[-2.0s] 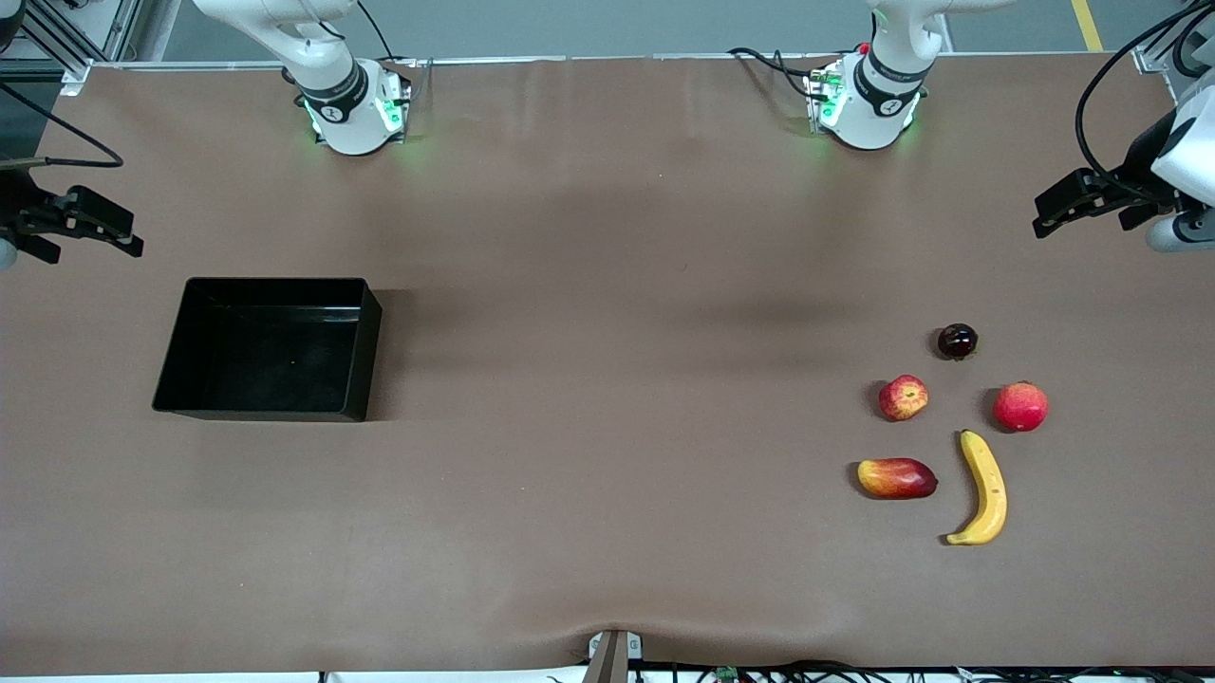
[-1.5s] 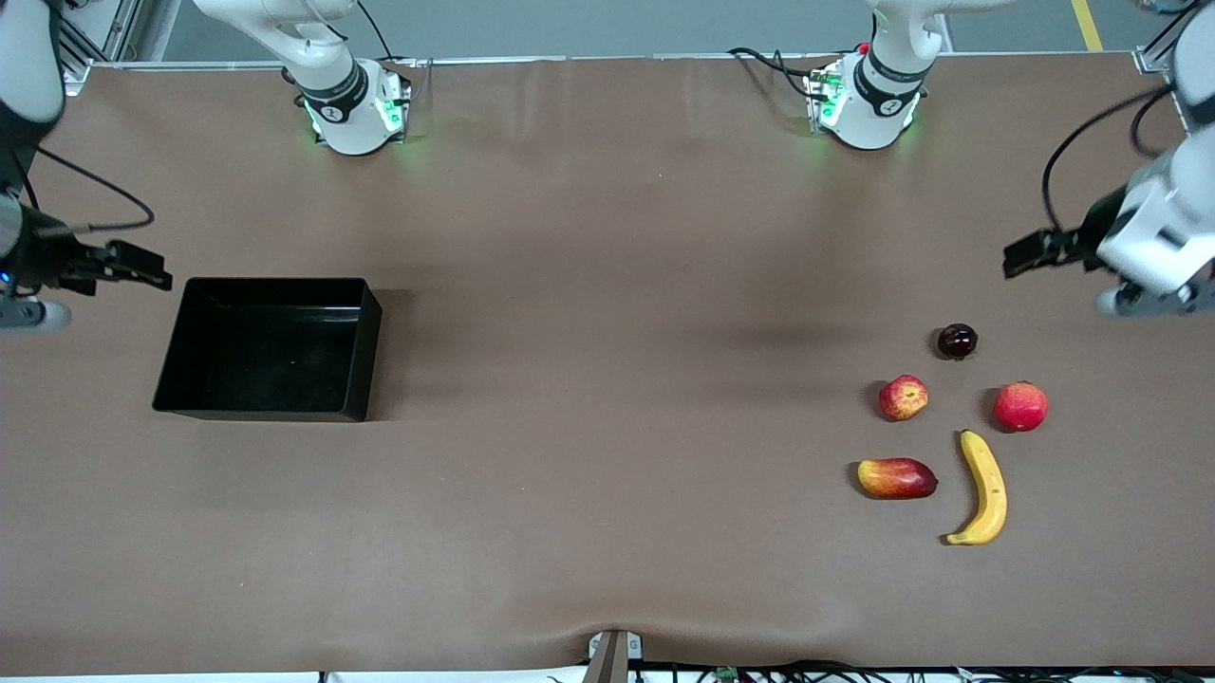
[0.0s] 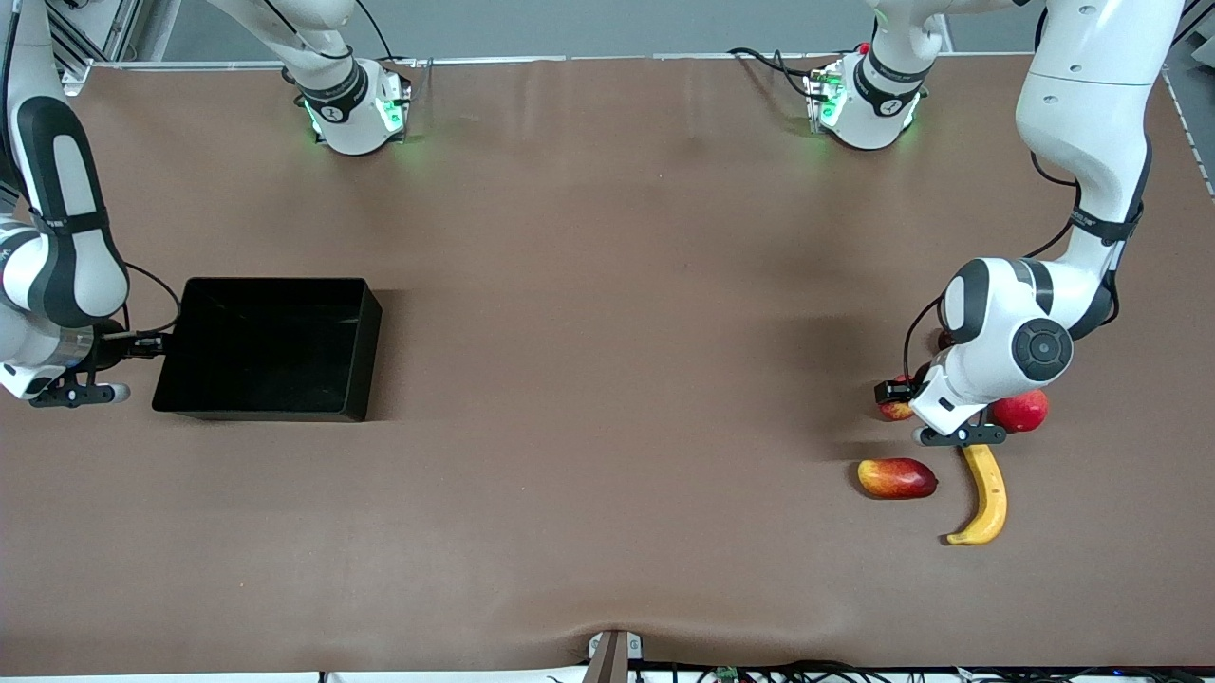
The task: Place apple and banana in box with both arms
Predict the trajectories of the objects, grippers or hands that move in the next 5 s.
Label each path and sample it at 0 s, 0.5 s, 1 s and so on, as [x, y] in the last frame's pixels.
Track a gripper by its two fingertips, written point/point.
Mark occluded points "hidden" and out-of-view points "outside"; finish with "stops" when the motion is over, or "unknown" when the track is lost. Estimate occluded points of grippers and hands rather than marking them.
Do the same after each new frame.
black box: [268, 349] [303, 345] [339, 341] [442, 332] [577, 331] [635, 334] [644, 335] [653, 336] stops
red-yellow apple: [900, 398] [923, 398] [947, 397] [958, 389] [912, 368] hidden hidden hidden [699, 321] stops
robot's left gripper: [882, 400]/[918, 399] [890, 405]/[925, 403] [929, 401]/[970, 399] [941, 393]/[986, 394] [896, 369]/[942, 368] [787, 344]/[831, 341] [709, 333]/[748, 328] [680, 326]/[714, 320] [677, 328]/[717, 322] [755, 356]/[812, 342] [945, 417]/[1007, 413]
robot's right gripper: [147, 352]/[185, 349] [179, 350]/[184, 350] [212, 341]/[215, 341] [346, 340]/[348, 340] [485, 331]/[488, 331] [563, 334]/[566, 334] [512, 348]/[553, 352] [329, 357]/[388, 367] [125, 310]/[198, 316] [100, 262]/[171, 269] [90, 239]/[164, 236]

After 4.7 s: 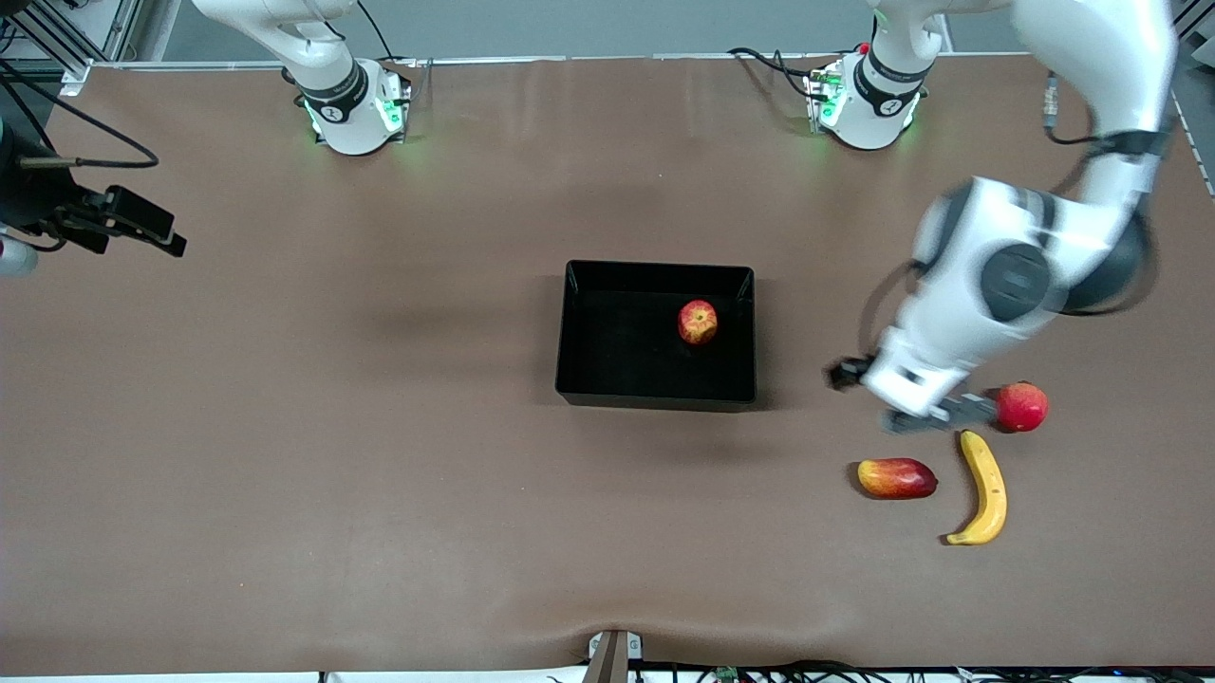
yellow banana: [983, 490] [983, 490] [984, 490] [985, 490] [974, 475] [850, 415] [701, 354] [648, 336] [634, 342] stops
robot's left gripper: [842, 386]/[902, 377] [978, 437]/[1038, 438] [973, 470]/[1015, 472] [981, 479]/[1001, 480] [988, 466]/[1011, 469] [845, 403]/[869, 403] [693, 329]/[714, 327] [644, 313]/[663, 310] [635, 333]/[653, 330] [642, 367]/[690, 355] [777, 398]/[837, 376]
robot's right gripper: [107, 246]/[179, 249] [81, 240]/[156, 236] [64, 236]/[143, 232] stops

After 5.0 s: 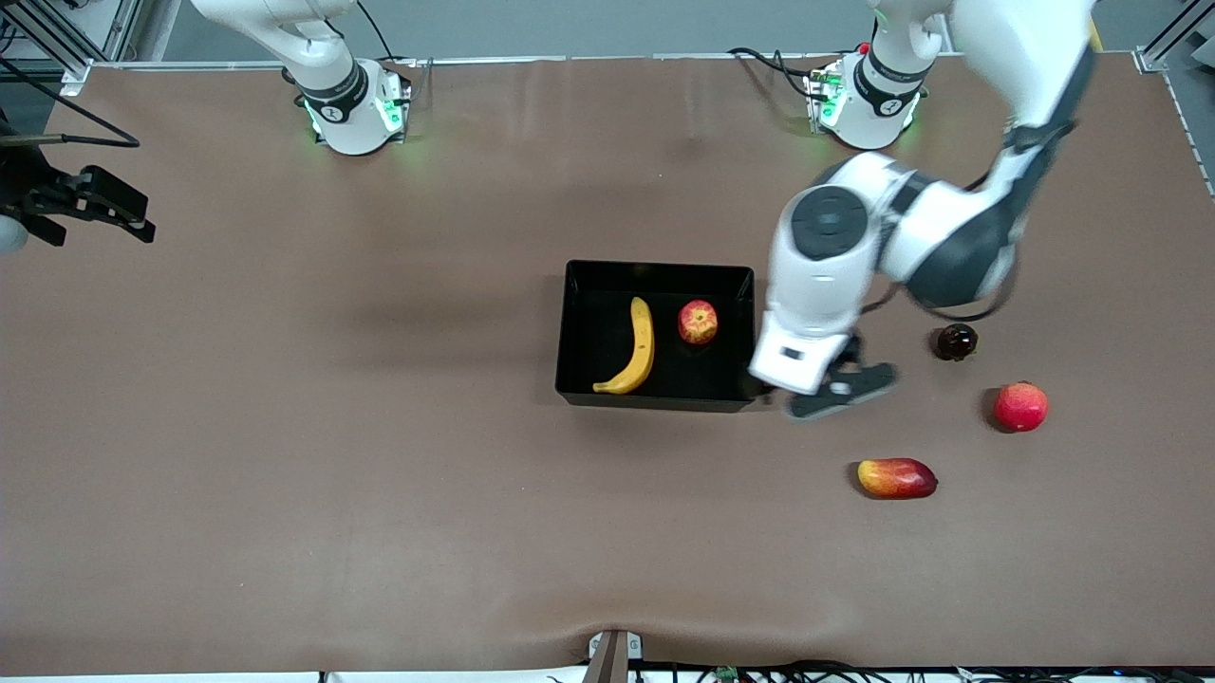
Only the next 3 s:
robot's left gripper: [764, 398]/[823, 376] [842, 387]/[907, 363] [909, 353]/[980, 336] [1027, 290]/[1104, 277] [1074, 236]/[1153, 222] [1060, 214]/[1138, 201] [1056, 218]/[1135, 206]

